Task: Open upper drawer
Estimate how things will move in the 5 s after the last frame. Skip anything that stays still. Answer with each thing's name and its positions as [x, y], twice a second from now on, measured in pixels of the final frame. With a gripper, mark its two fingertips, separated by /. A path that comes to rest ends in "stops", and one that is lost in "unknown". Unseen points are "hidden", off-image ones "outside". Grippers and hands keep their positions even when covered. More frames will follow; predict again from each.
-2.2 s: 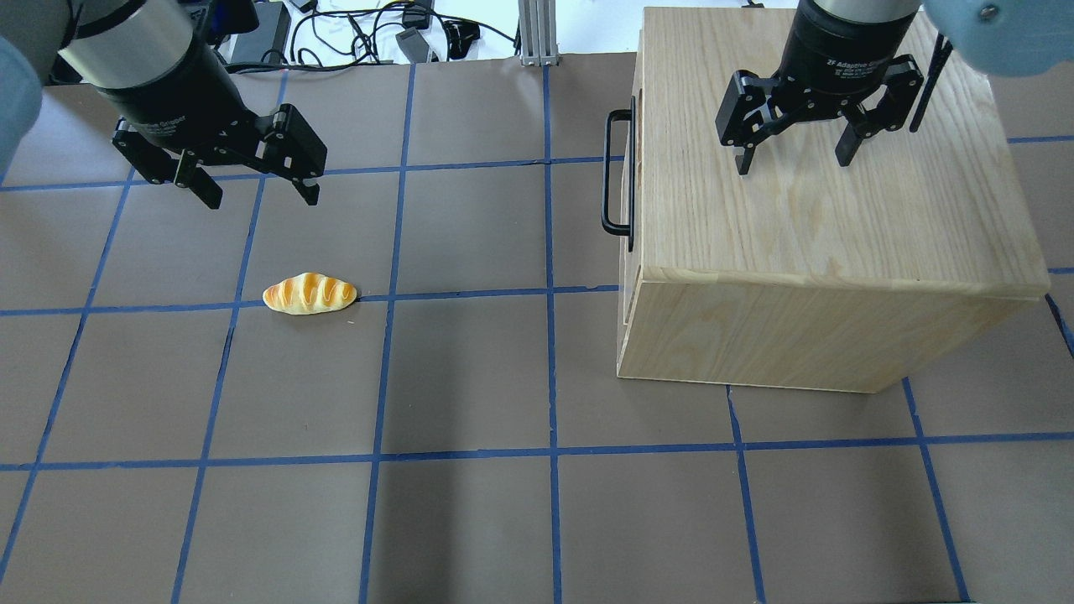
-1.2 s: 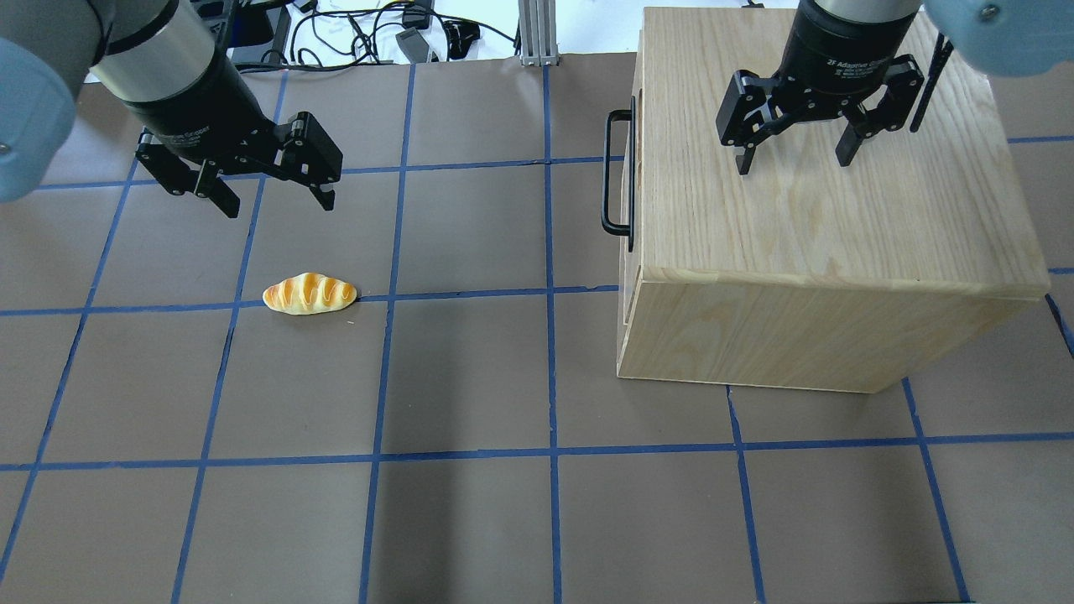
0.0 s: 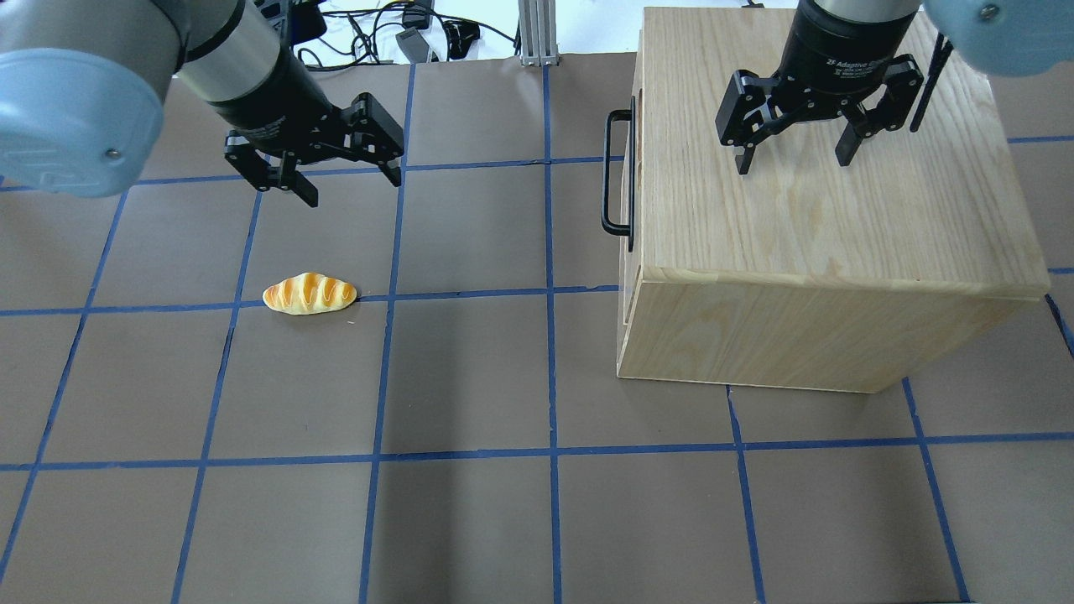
wooden drawer with black handle: [742, 178] [742, 178] [742, 178] [742, 178] [742, 178] [742, 178] [742, 178] [737, 178] [730, 178] [714, 178] [686, 178]
robot's left gripper: [300, 199]/[378, 184] [434, 194]/[504, 168] [515, 203]/[582, 174] [535, 208]/[603, 181] [546, 213]/[613, 185] [549, 215]/[614, 189] [549, 216]/[614, 191] [544, 216]/[609, 194] [536, 214]/[602, 196] [519, 212]/[586, 200] [493, 208]/[558, 198]

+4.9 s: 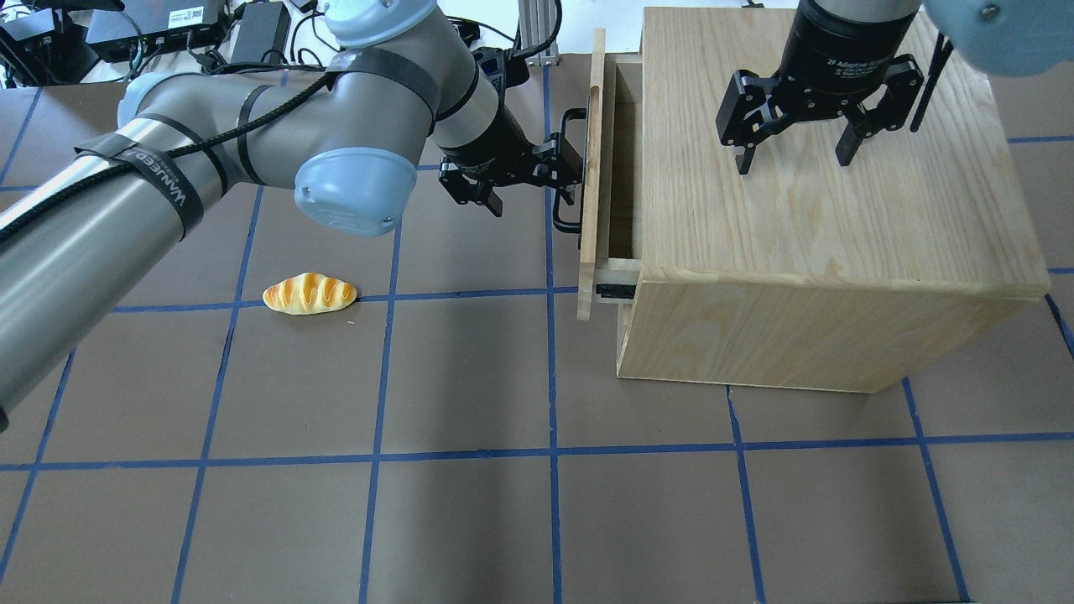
wooden drawer with black handle: [700, 178] [665, 177] [645, 176] [621, 176] [602, 176] [578, 176] [566, 176] stops
robot's left gripper: [500, 209]/[565, 199] [467, 204]/[532, 194] [447, 203]/[511, 191] [429, 203]/[493, 190] [407, 203]/[470, 190] [390, 205]/[454, 193] [372, 206]/[439, 196] [370, 205]/[438, 196] [295, 198]/[365, 194] [173, 195]/[260, 199] [203, 198]/[298, 201]

